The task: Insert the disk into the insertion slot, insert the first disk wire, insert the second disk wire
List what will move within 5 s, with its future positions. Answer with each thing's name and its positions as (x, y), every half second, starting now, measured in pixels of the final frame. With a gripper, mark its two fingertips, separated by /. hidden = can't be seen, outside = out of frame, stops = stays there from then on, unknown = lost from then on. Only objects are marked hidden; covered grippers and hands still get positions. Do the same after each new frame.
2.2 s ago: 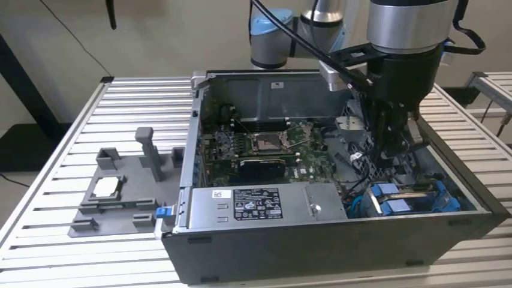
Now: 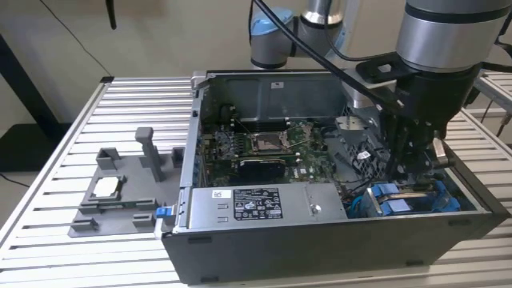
gripper: (395, 174)/(397, 177) (405, 174)/(407, 177) (413, 174)/(415, 177) (410, 169)/(411, 172) (410, 172)/(412, 175) (408, 175)/(410, 178) (408, 175)/(410, 178) (408, 176)/(409, 178) stops

